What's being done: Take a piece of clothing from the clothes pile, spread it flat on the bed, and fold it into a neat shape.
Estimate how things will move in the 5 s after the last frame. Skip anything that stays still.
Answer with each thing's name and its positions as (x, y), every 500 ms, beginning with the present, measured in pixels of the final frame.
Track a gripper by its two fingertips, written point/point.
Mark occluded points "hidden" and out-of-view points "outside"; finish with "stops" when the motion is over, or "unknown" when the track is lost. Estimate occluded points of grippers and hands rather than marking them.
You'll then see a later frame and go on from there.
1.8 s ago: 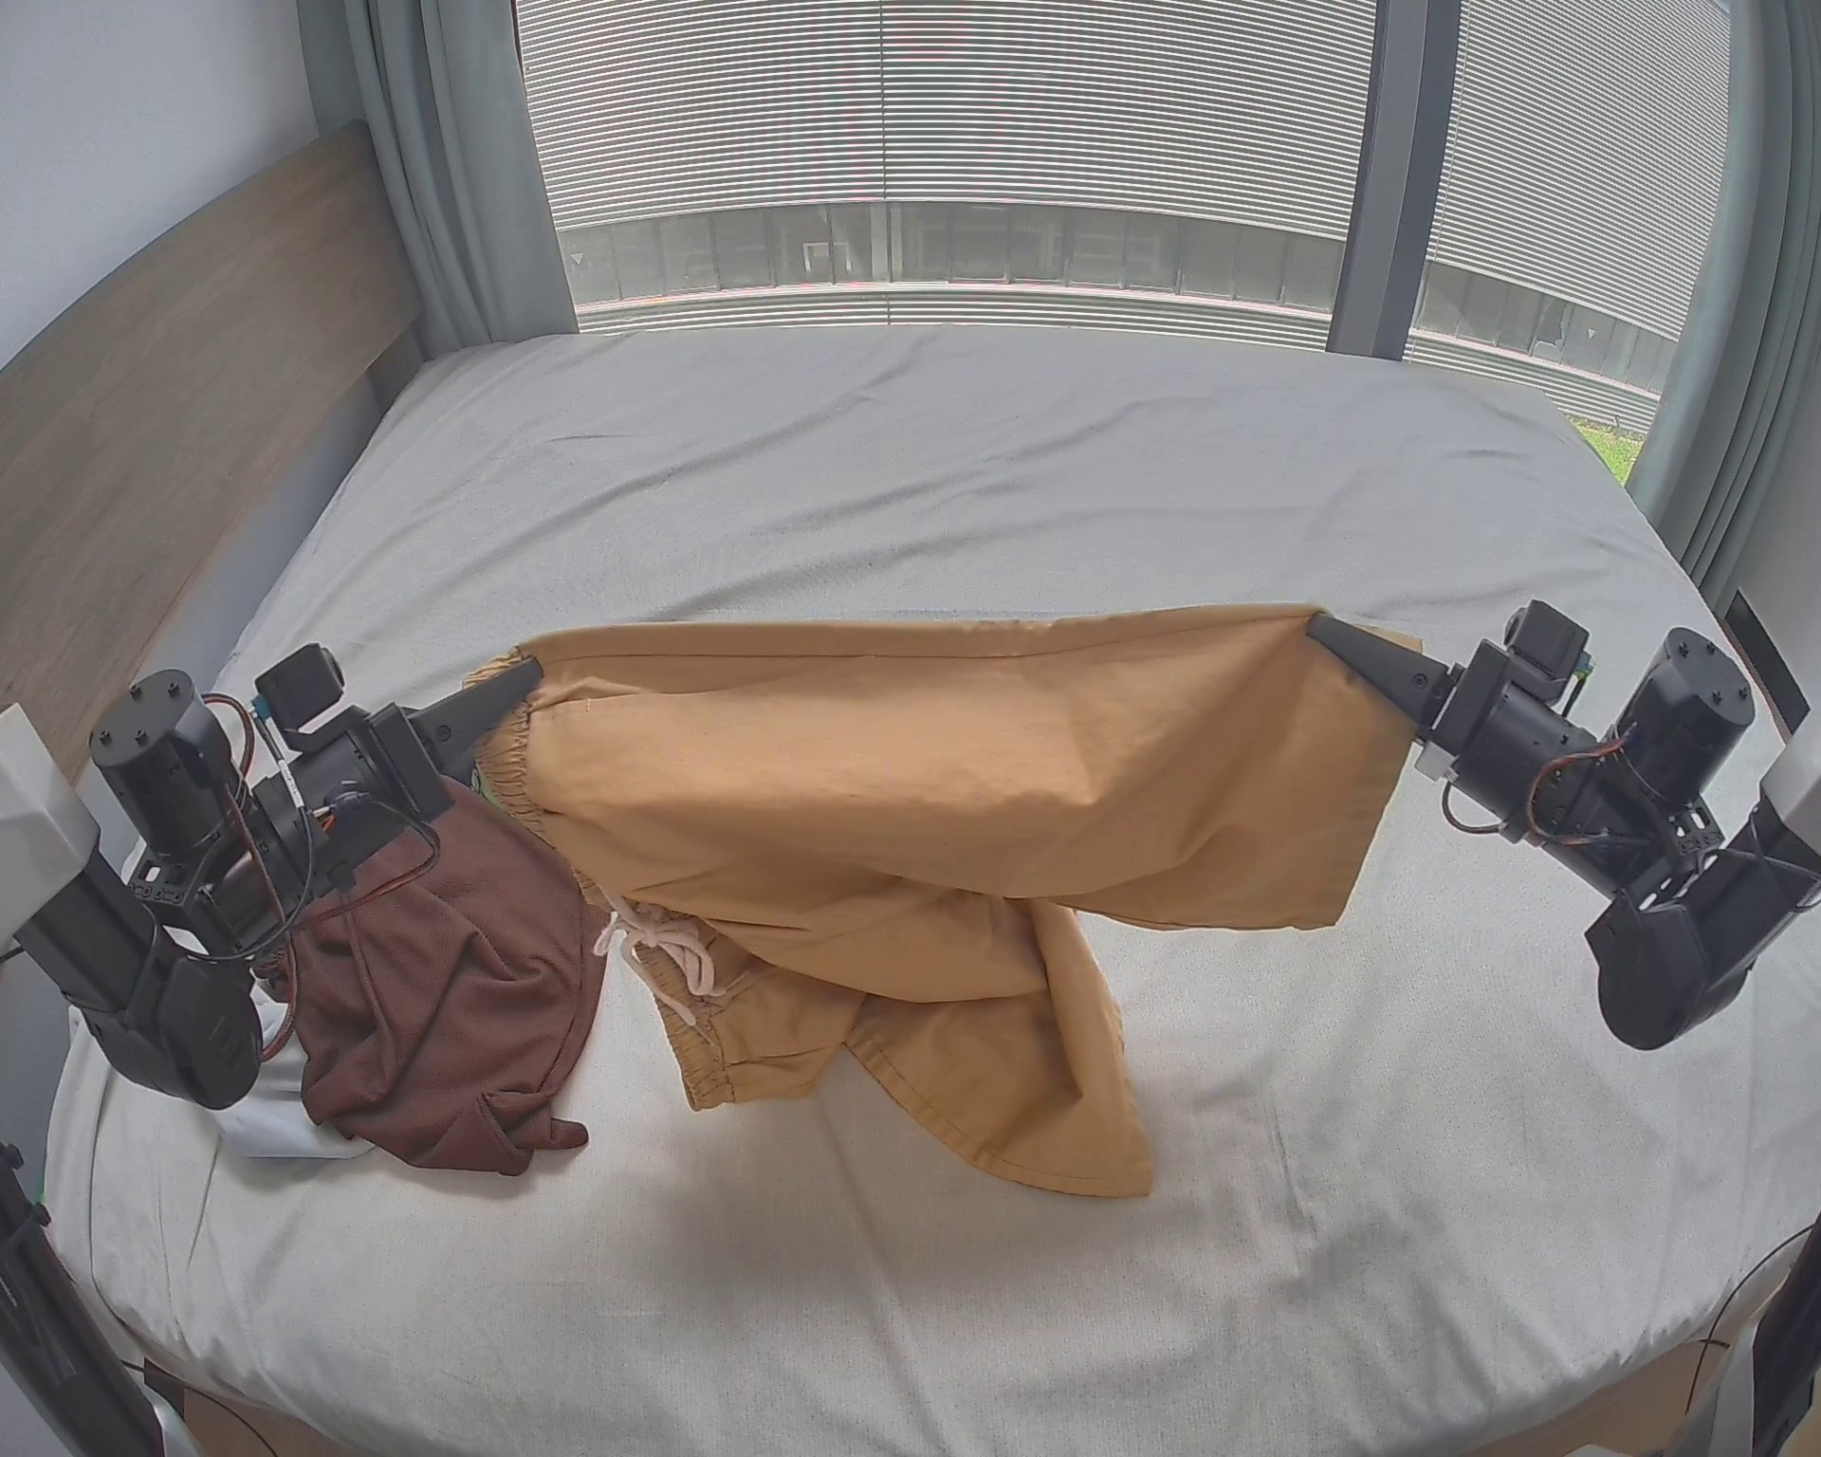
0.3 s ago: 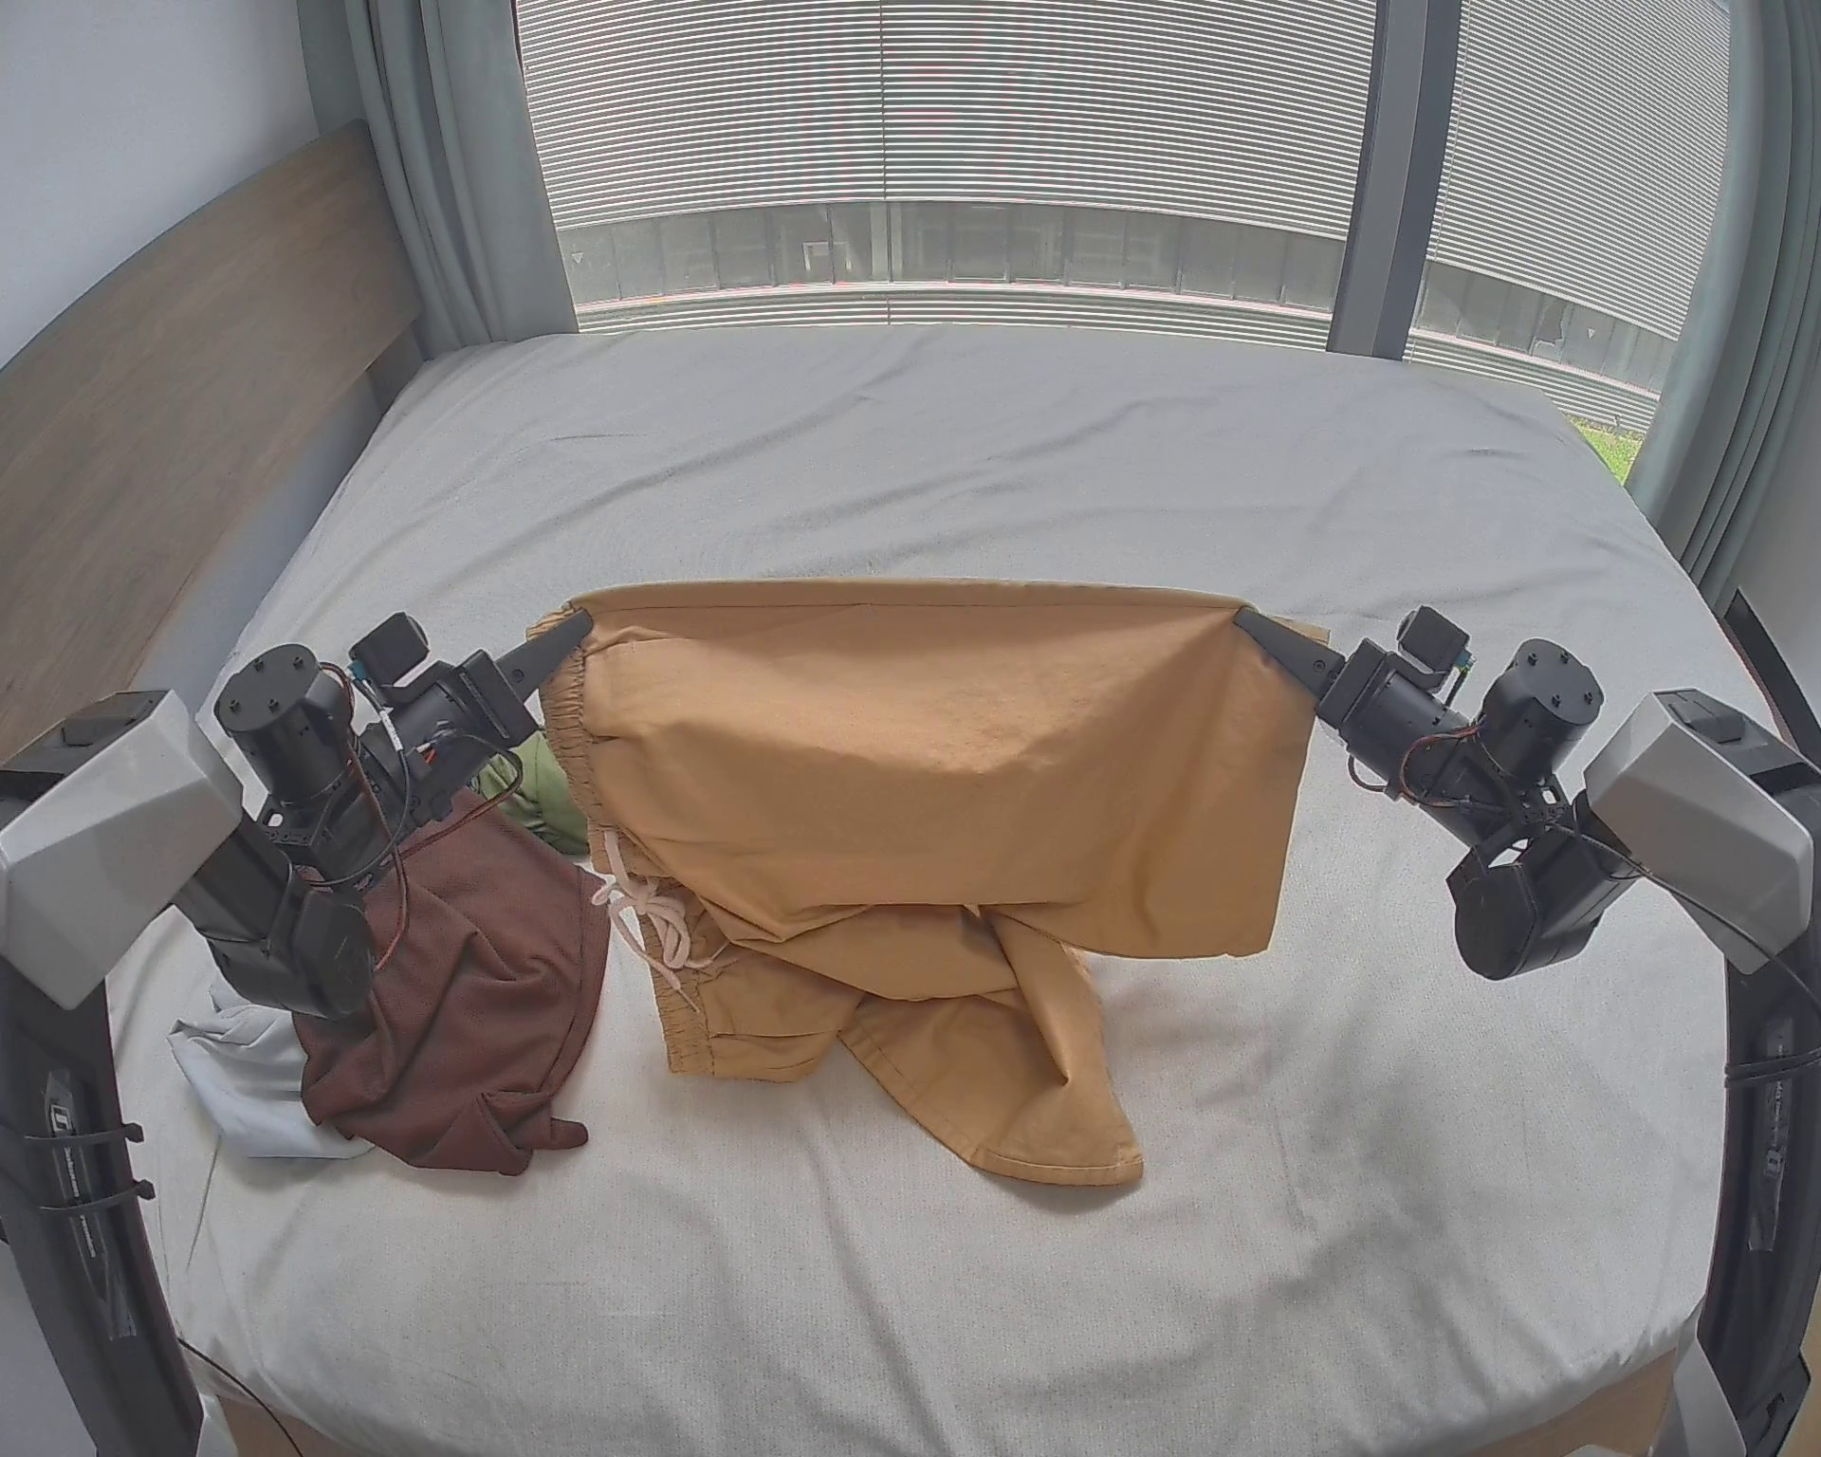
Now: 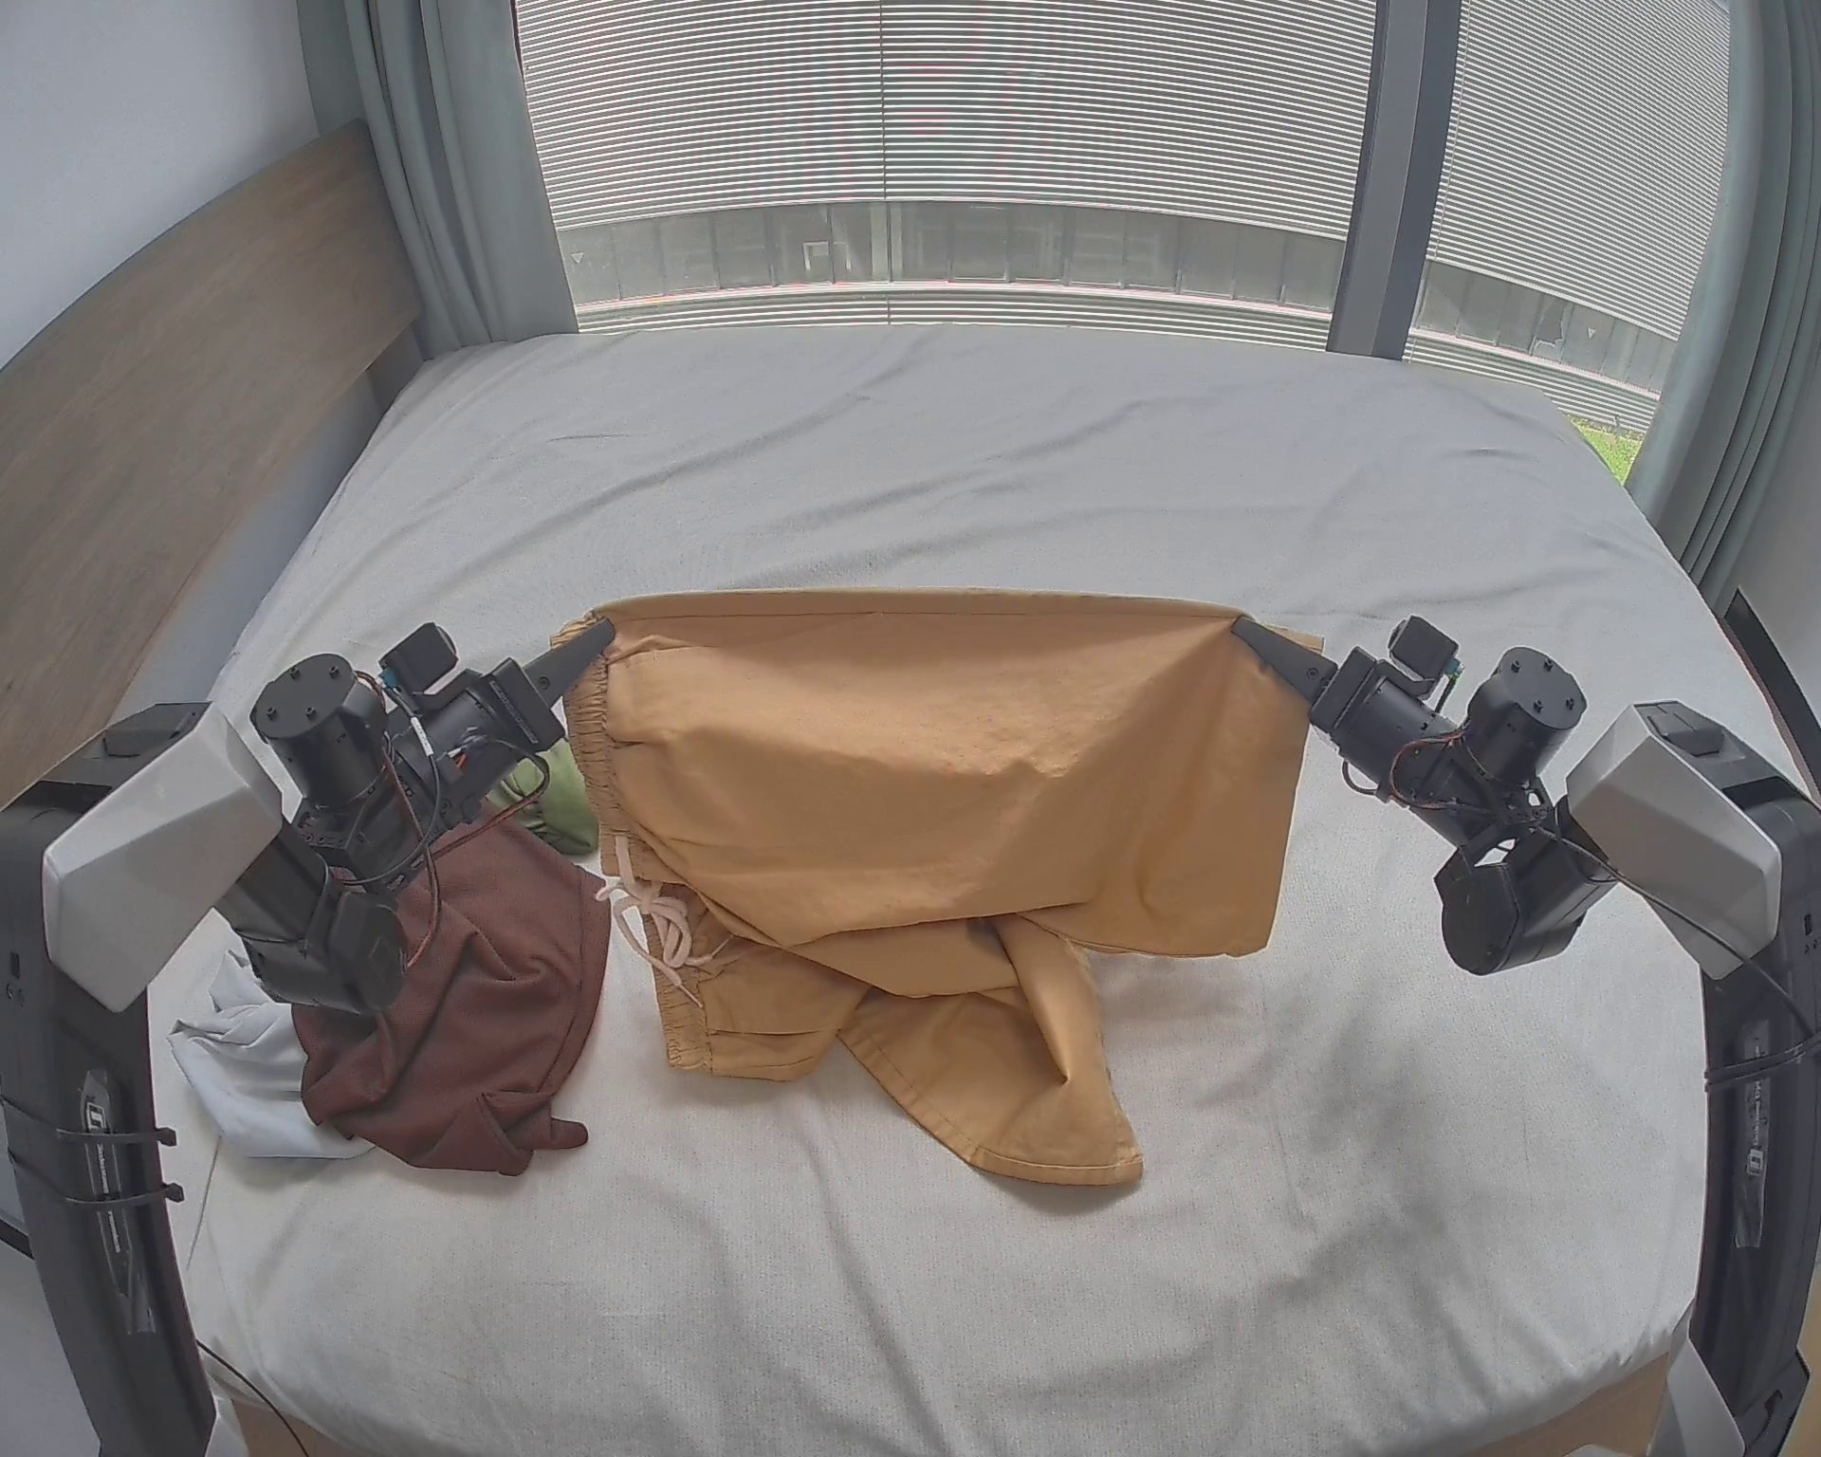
tan drawstring shorts: (936, 831) (936, 834) (936, 838) (937, 862) (939, 896) stops
robot's left gripper: (596, 629)/(600, 627) (613, 637)/(616, 636) (617, 638)/(621, 636) (599, 643)/(653, 609) (593, 653)/(652, 606) (580, 698)/(644, 652) (444, 668)/(502, 638) (373, 666)/(413, 647) (400, 725)/(442, 717) (480, 814)/(536, 824) (526, 874)/(585, 887)
robot's right gripper: (1244, 621)/(1245, 623) (1234, 632)/(1235, 633) (1230, 623)/(1232, 625) (1231, 604)/(1259, 631) (1268, 655)/(1301, 679) (1249, 769)/(1294, 781) (1209, 815)/(1261, 806) (1195, 826)/(1247, 814) (1172, 862)/(1228, 845) (1153, 911)/(1210, 894) (1126, 1001)/(1185, 987)

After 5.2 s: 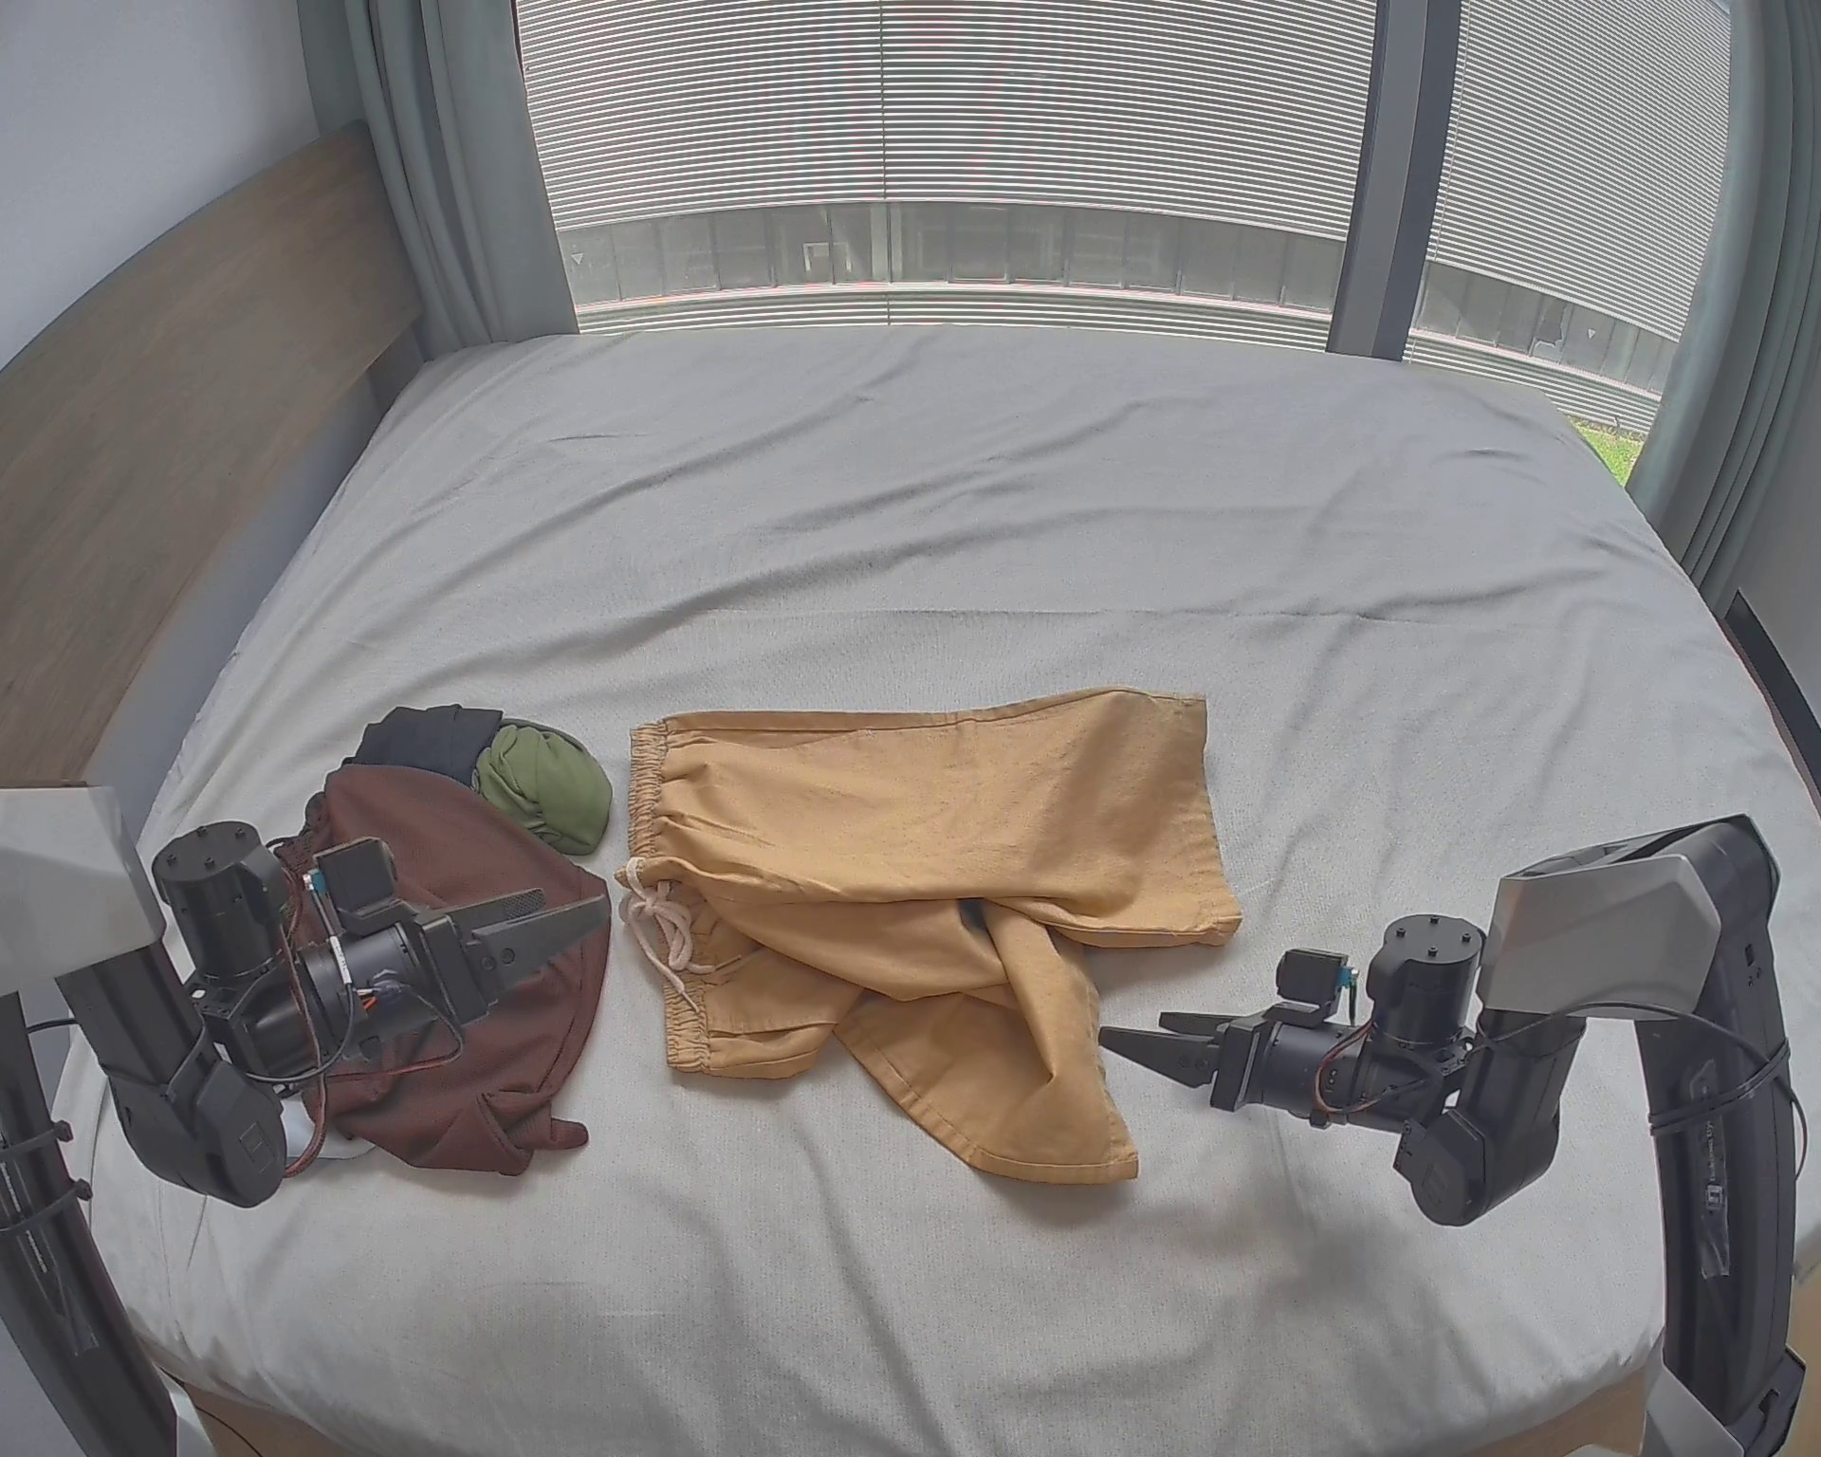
robot's left gripper: (537, 892)/(597, 905) (540, 893)/(600, 907) (543, 894)/(603, 909) (545, 895)/(605, 910) (546, 894)/(605, 910) (565, 930)/(626, 944) (594, 984)/(661, 999) (614, 1010)/(684, 1023) (648, 1026)/(720, 1038) (666, 1038)/(742, 1040) (676, 1039)/(752, 1041)
robot's right gripper: (1107, 1026)/(1167, 1010) (1064, 1008)/(1130, 995) (1009, 1006)/(1067, 1016) (1028, 940)/(1081, 968) (1044, 924)/(1089, 950) (1080, 963)/(1082, 965) (1150, 970)/(1153, 971) (1225, 963)/(1227, 965) stops

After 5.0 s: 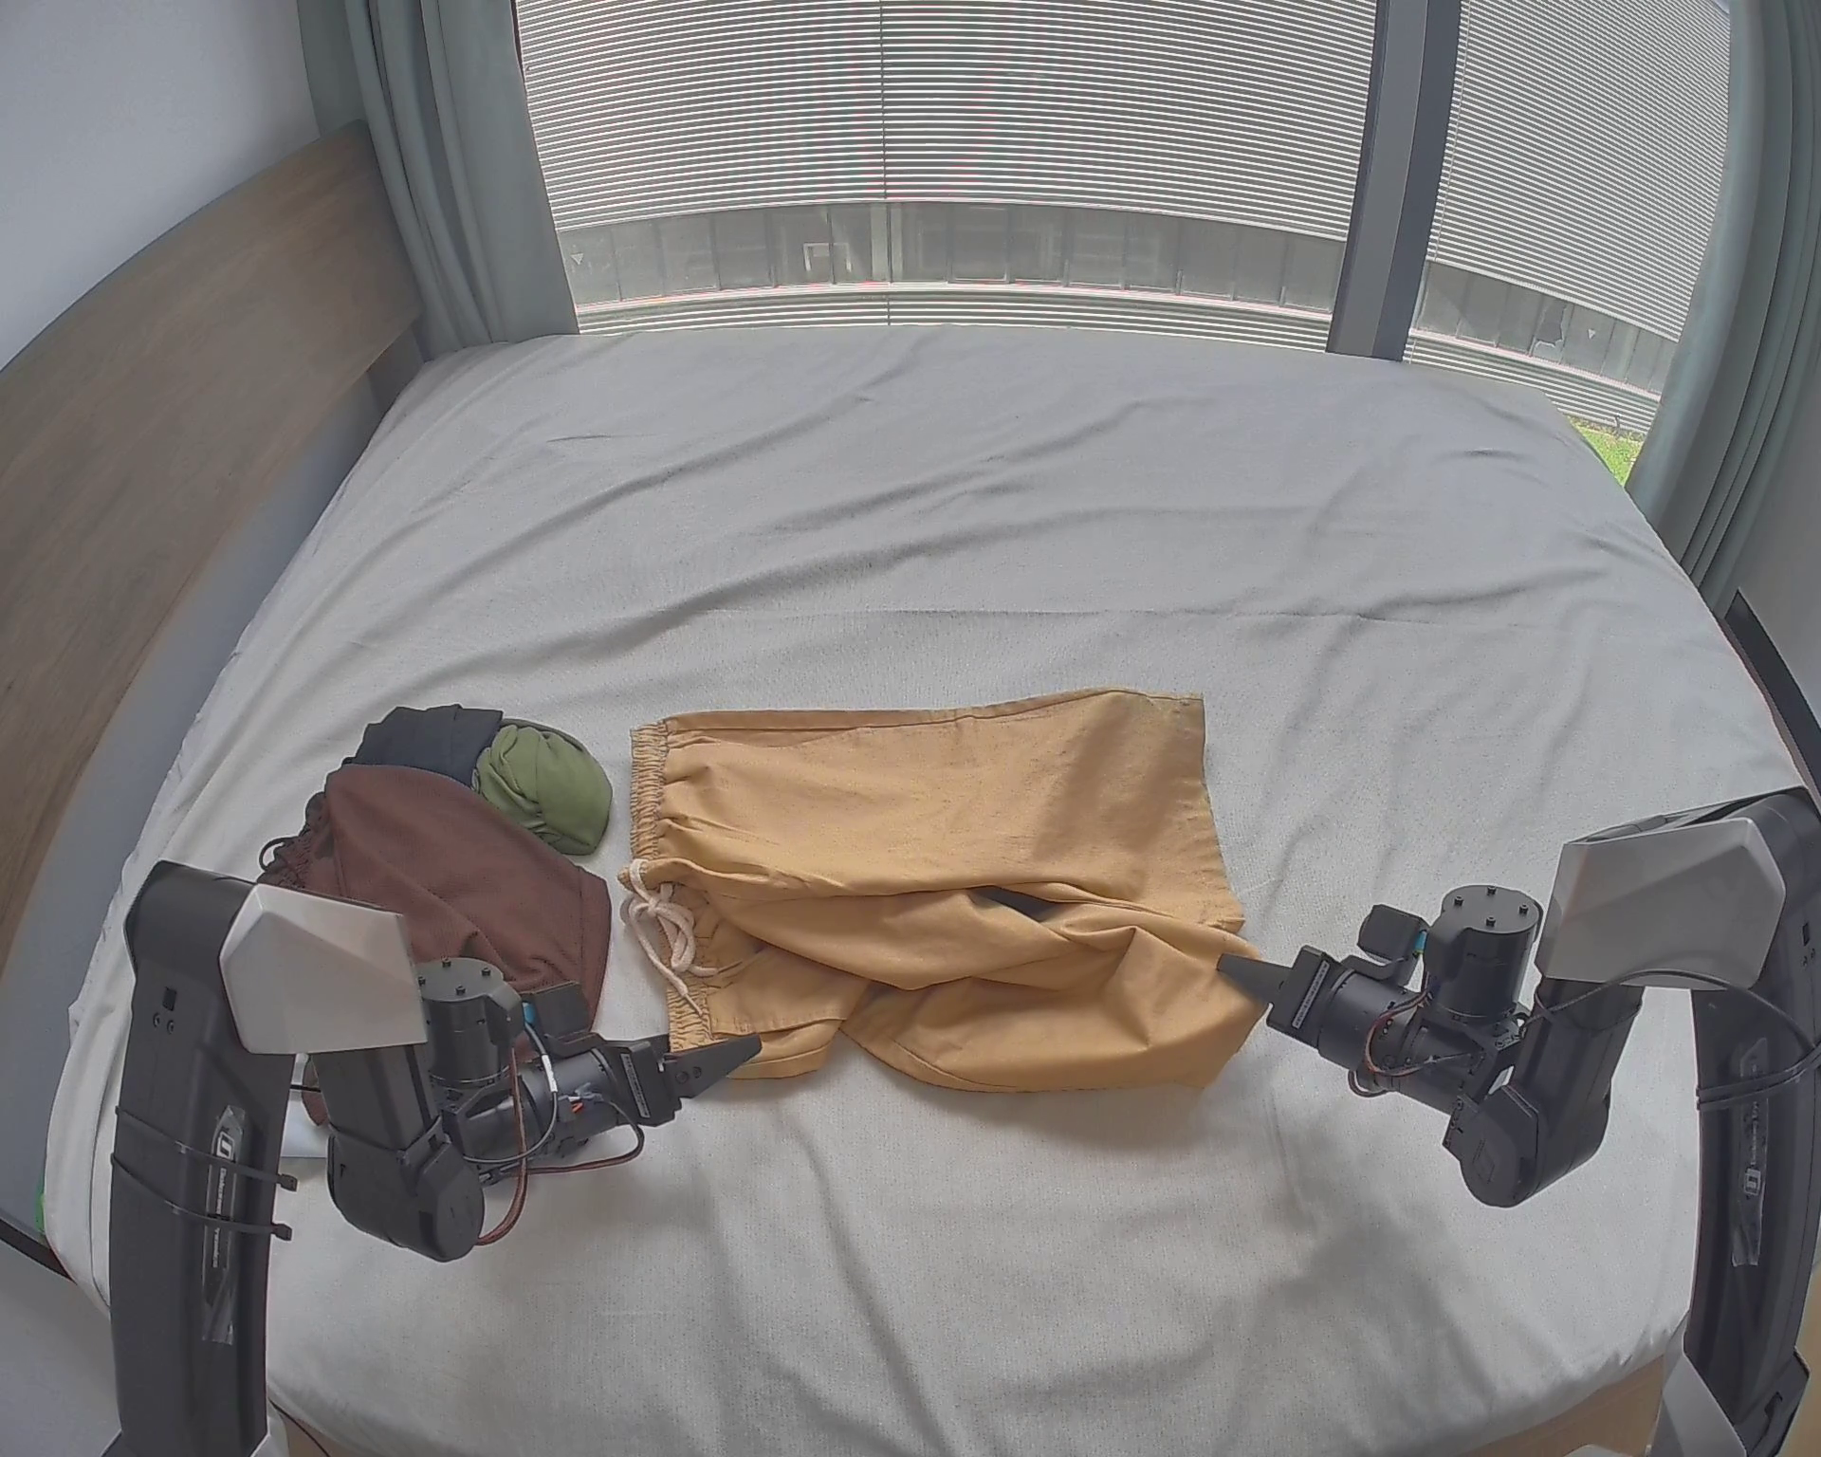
tan drawstring shorts: (947, 891) (947, 902) (947, 914) (950, 928) (953, 942) stops
robot's left gripper: (676, 1039)/(752, 1041) (705, 1032)/(711, 1032) (652, 1045)/(658, 1045) (623, 1056)/(629, 1056) (631, 1068)/(636, 1068) stops
robot's right gripper: (1227, 955)/(1230, 956) (1229, 958)/(1231, 960) (1247, 993)/(1250, 995) (1290, 980)/(1293, 982) (1272, 969)/(1286, 975) (1220, 1002)/(1289, 1030) (1187, 1070)/(1256, 1091) (1207, 1078)/(1277, 1100) (1230, 1073)/(1300, 1091) (1249, 1083)/(1323, 1089) (1229, 1115)/(1304, 1118)

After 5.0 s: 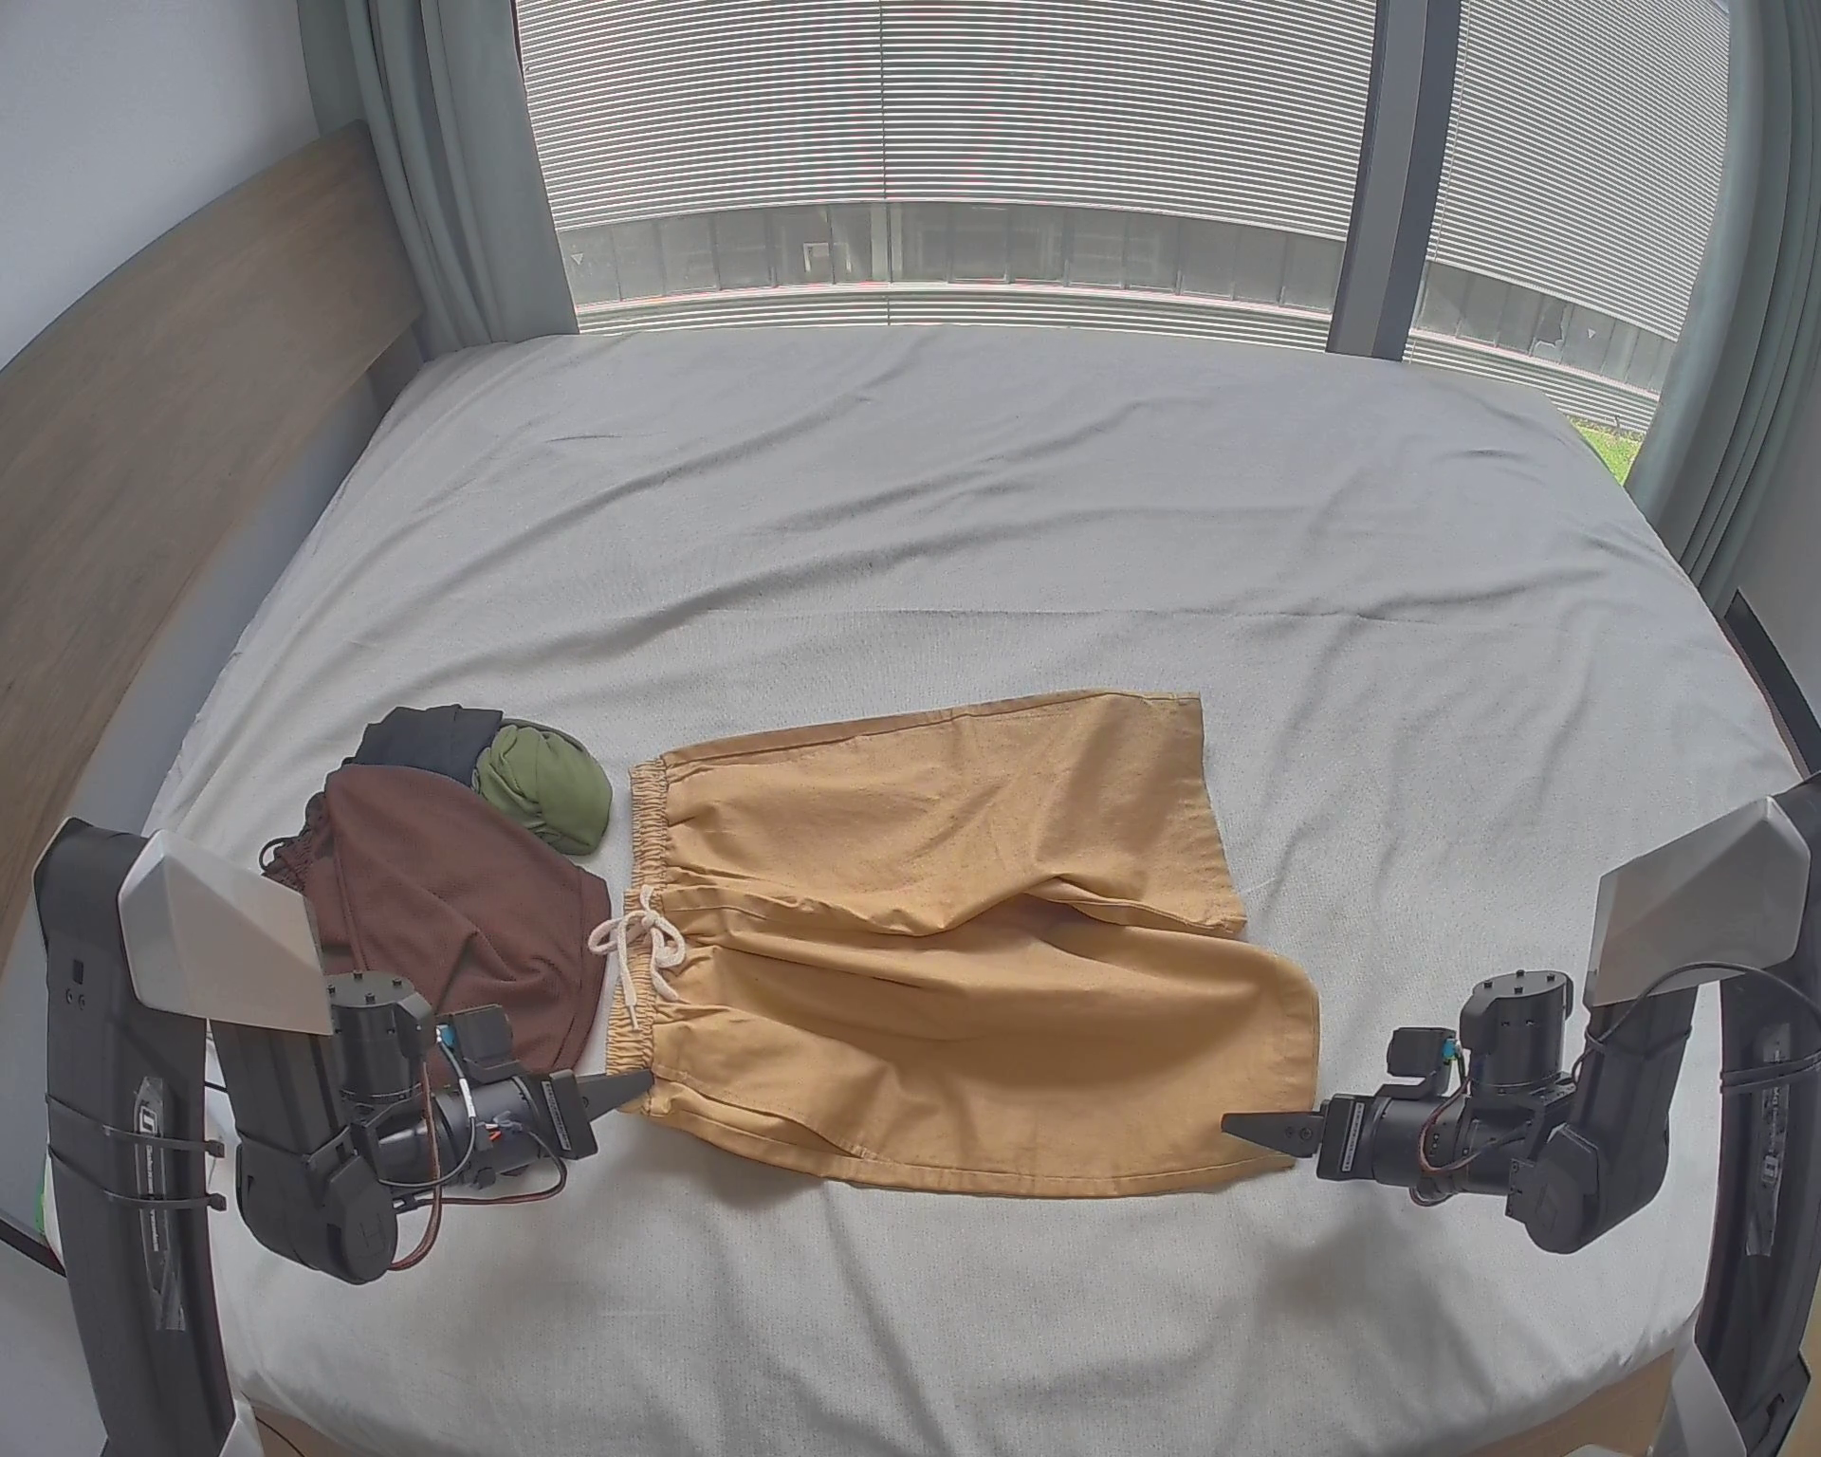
tan drawstring shorts: (959, 950) (959, 950) (959, 959) (953, 993) stops
robot's left gripper: (641, 1074)/(648, 1074) (642, 1077)/(648, 1078) (637, 1089)/(643, 1090) (605, 1128)/(611, 1129) (607, 1149)/(613, 1150) (575, 1132)/(646, 1139) (584, 1098)/(662, 1110) stops
robot's right gripper: (1229, 1115)/(1304, 1118) (1224, 1127)/(1290, 1128) (1263, 1148)/(1267, 1148) (1269, 1186)/(1274, 1186) (1271, 1187)/(1275, 1186) (1248, 1168)/(1298, 1167) (1243, 1025)/(1310, 1044) (1212, 999)/(1270, 1031) (1216, 930)/(1261, 971) (1222, 936)/(1267, 979) (1224, 942)/(1267, 987)

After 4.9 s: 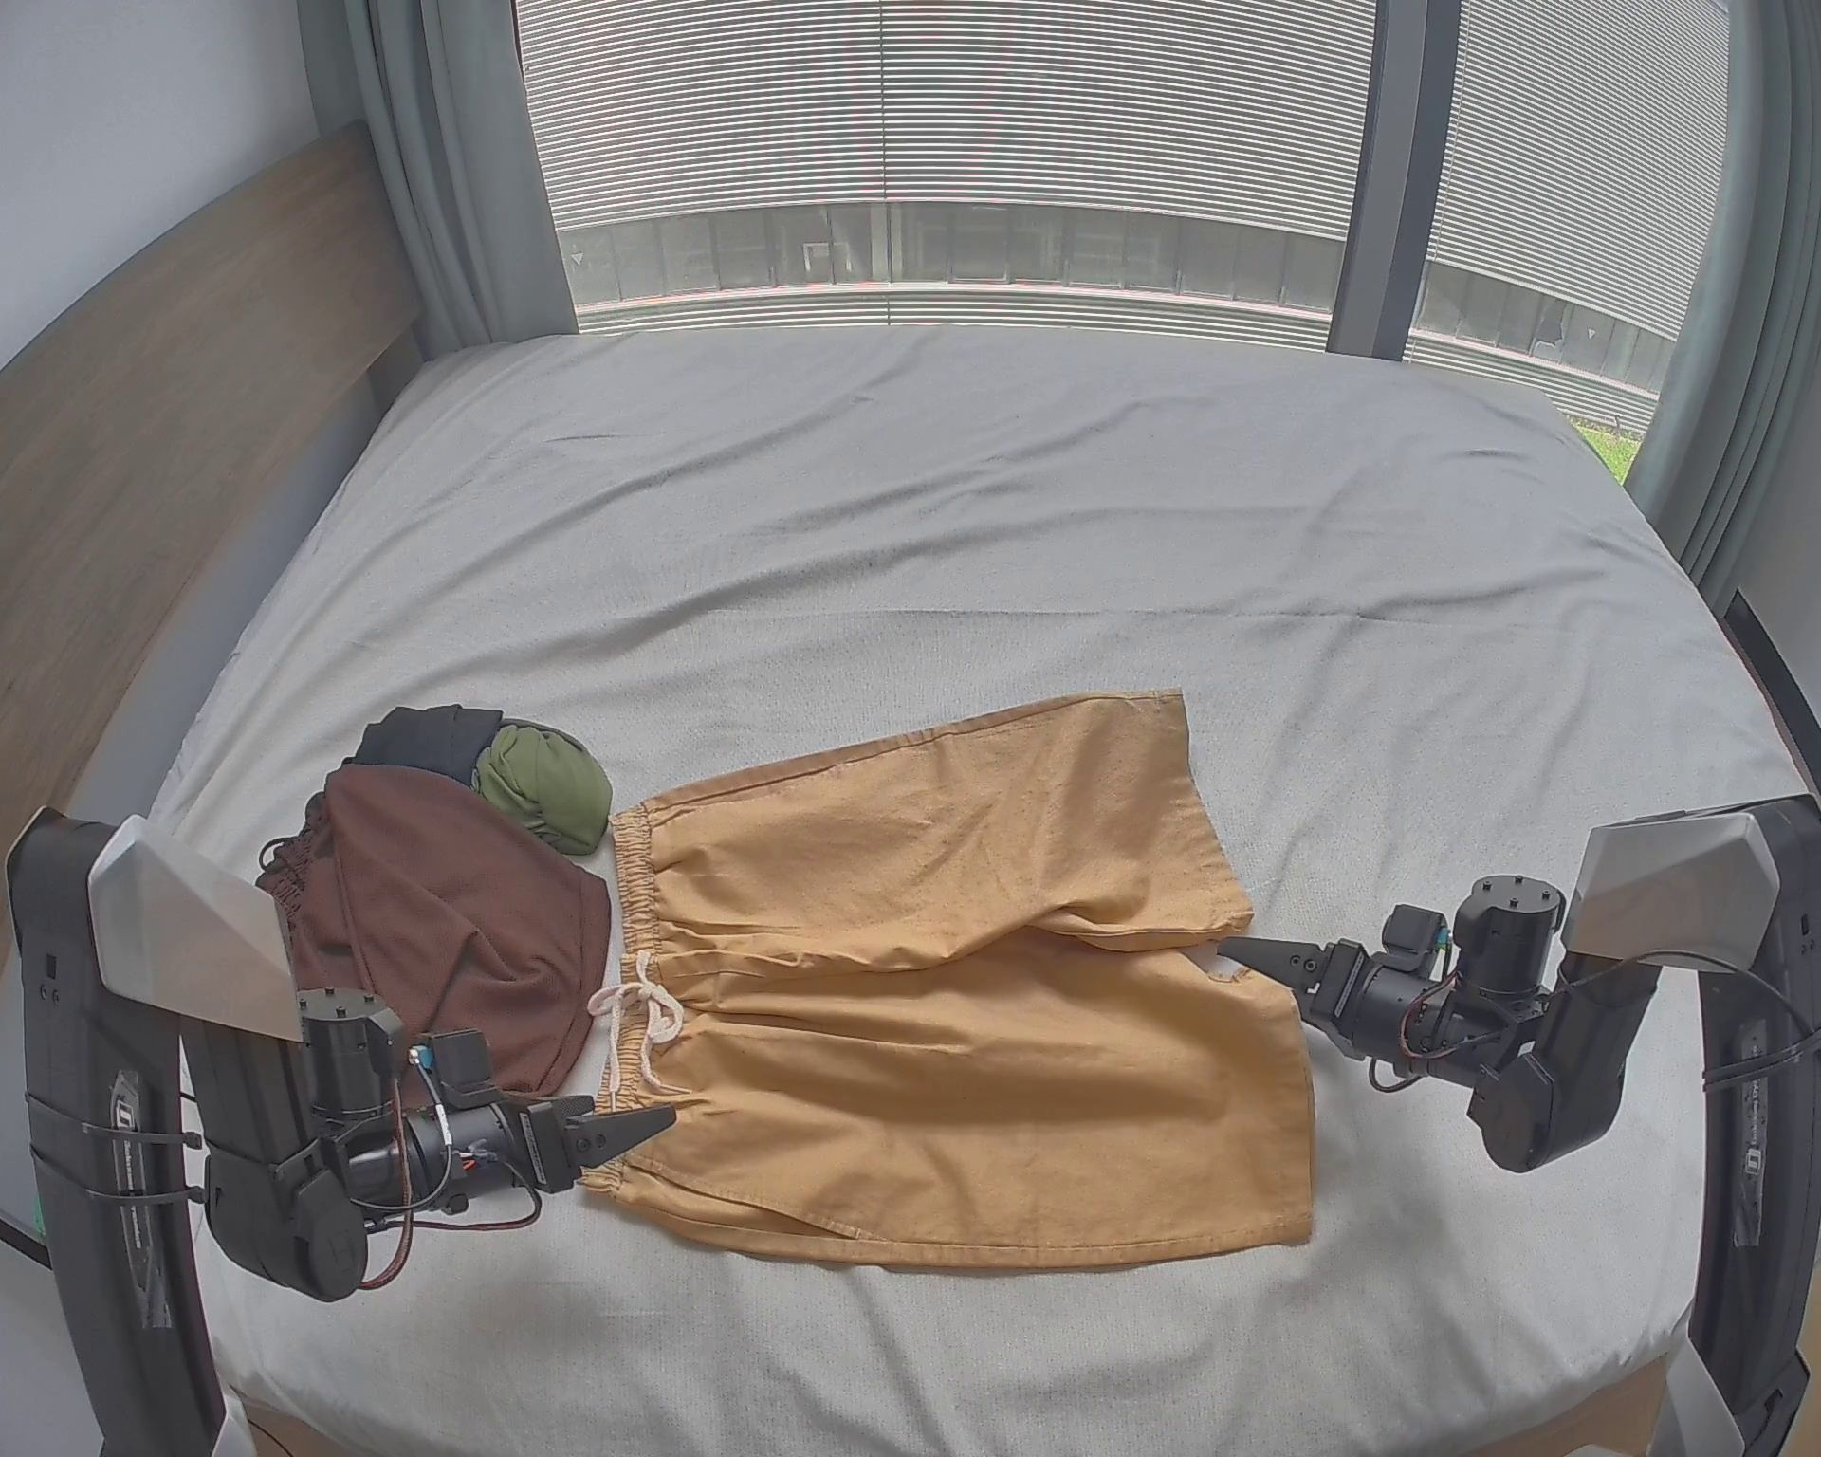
robot's left gripper: (591, 1099)/(668, 1112) (592, 1099)/(669, 1112) (593, 1110)/(671, 1124) (592, 1129)/(670, 1143) (587, 1146)/(666, 1159) (587, 1168)/(667, 1177) (618, 1168)/(638, 1170) stops
robot's right gripper: (1226, 940)/(1269, 984) (1242, 962)/(1245, 963) (1270, 933)/(1272, 935) (1266, 913)/(1290, 939) (1283, 853)/(1325, 896) (1280, 849)/(1323, 891) (1274, 859)/(1318, 898) (1250, 972)/(1307, 992) (1252, 1099)/(1319, 1107) (1245, 1153)/(1315, 1159) (1239, 1183)/(1310, 1186)

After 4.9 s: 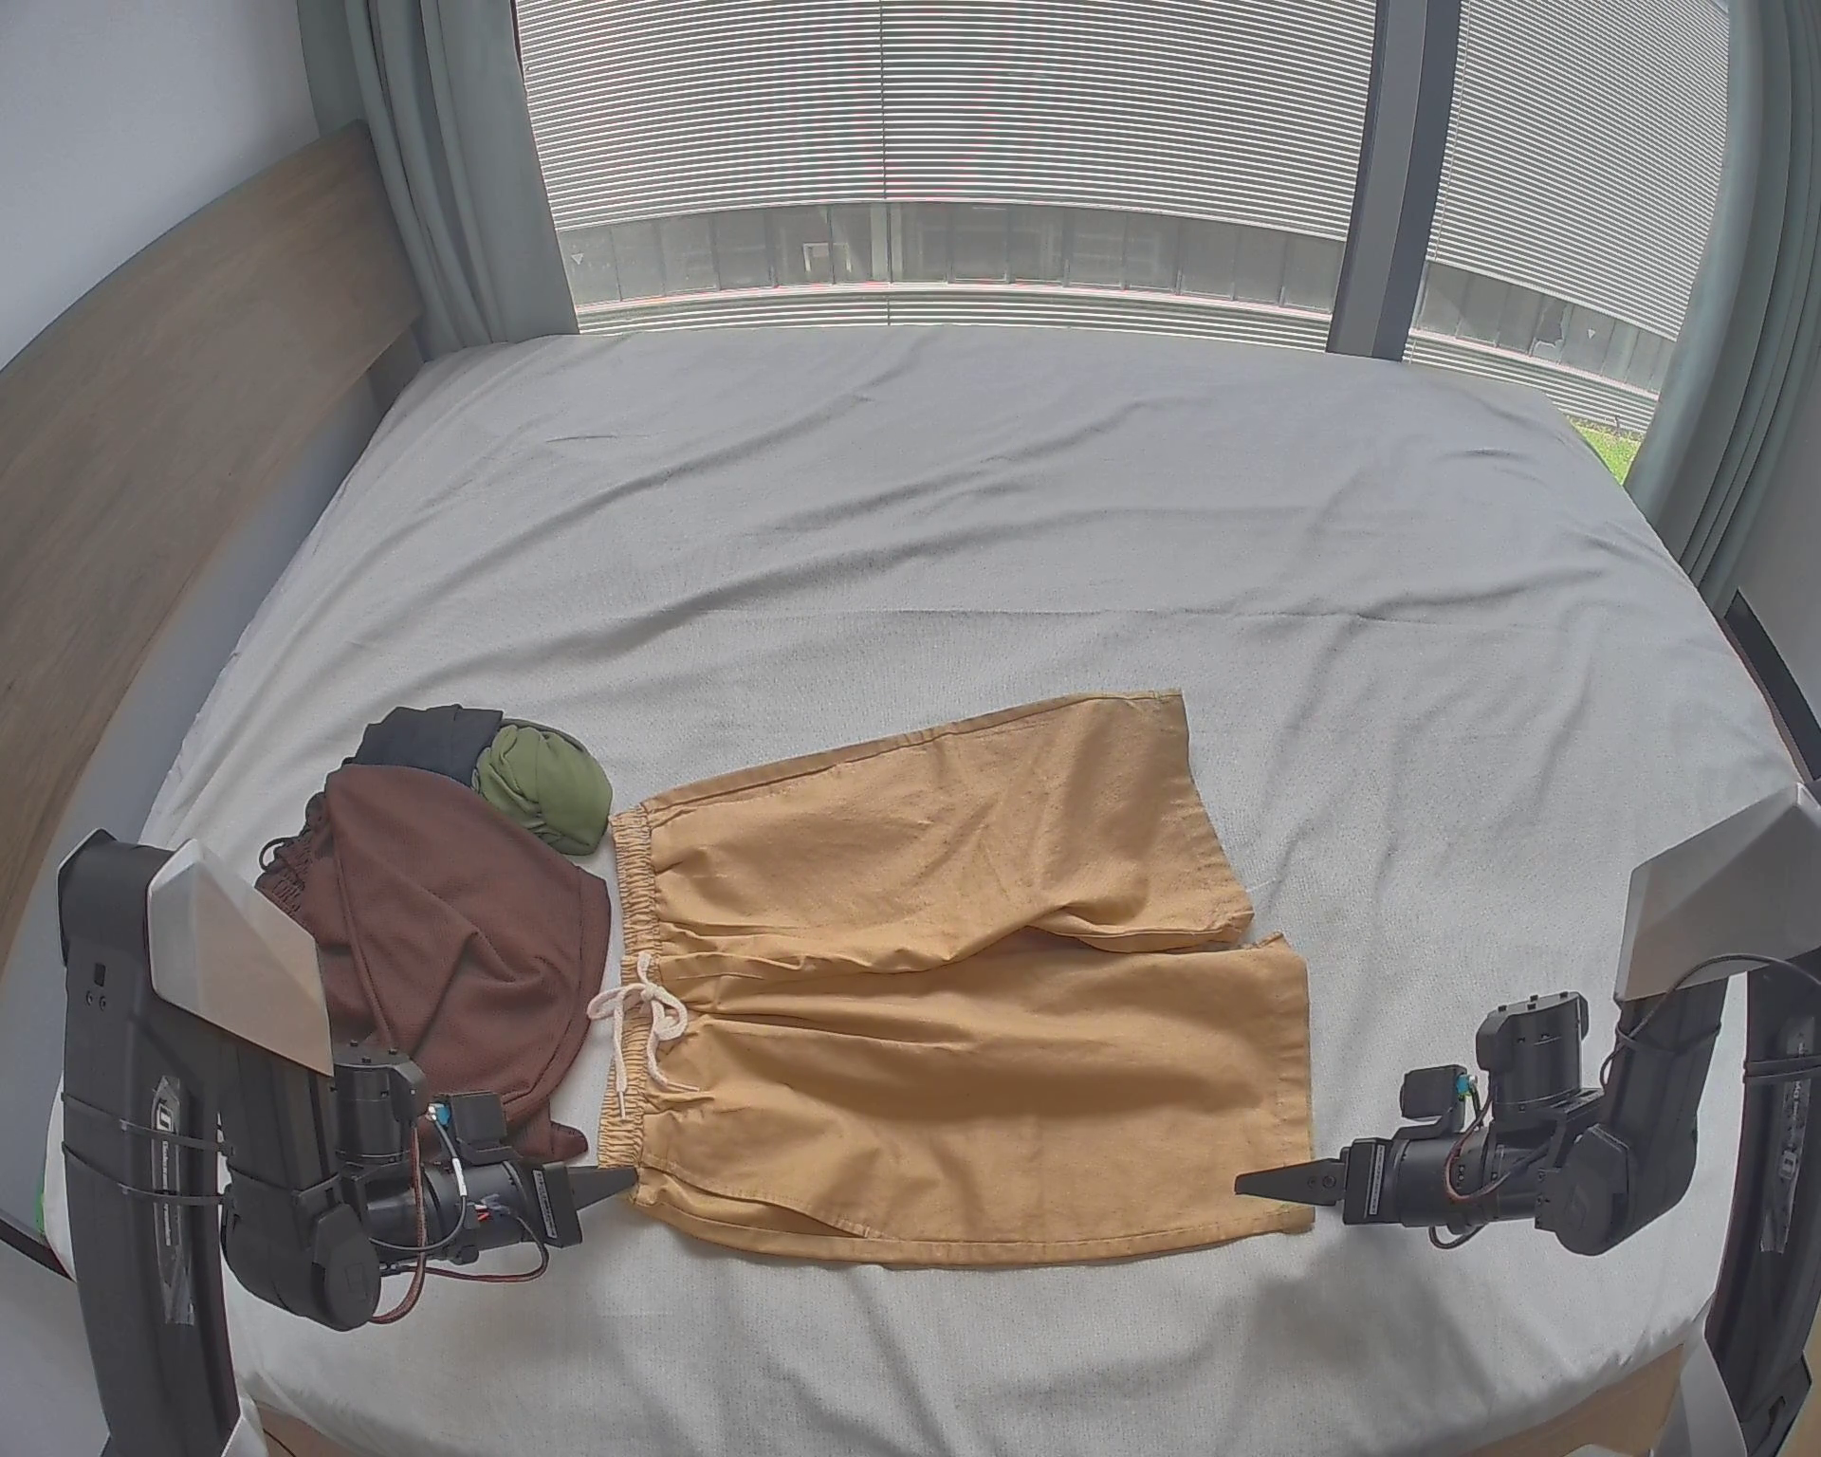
tan drawstring shorts: (956, 999) (956, 999) (956, 999) (958, 1003) (961, 1023) (959, 1027) (951, 1000) (940, 967) (939, 940) (944, 919) (948, 899)
robot's left gripper: (627, 1173)/(633, 1174) (627, 1173)/(633, 1174) (627, 1174)/(633, 1175) (628, 1178)/(633, 1179) (618, 1202)/(623, 1202) (619, 1229)/(624, 1230) (635, 1168)/(640, 1170) (627, 1098)/(633, 1100) (622, 1070)/(627, 1072) (613, 1035)/(618, 1036) (600, 987)/(605, 987)
robot's right gripper: (1241, 1179)/(1312, 1183) (1238, 1183)/(1309, 1186) (1273, 1185)/(1277, 1185) (1280, 1188)/(1284, 1188) (1304, 1216)/(1308, 1215) (1309, 1188)/(1313, 1187) (1307, 1054)/(1310, 1054) (1302, 988)/(1305, 988) (1289, 888)/(1293, 889) (1285, 825)/(1288, 826) (1276, 745)/(1279, 746)

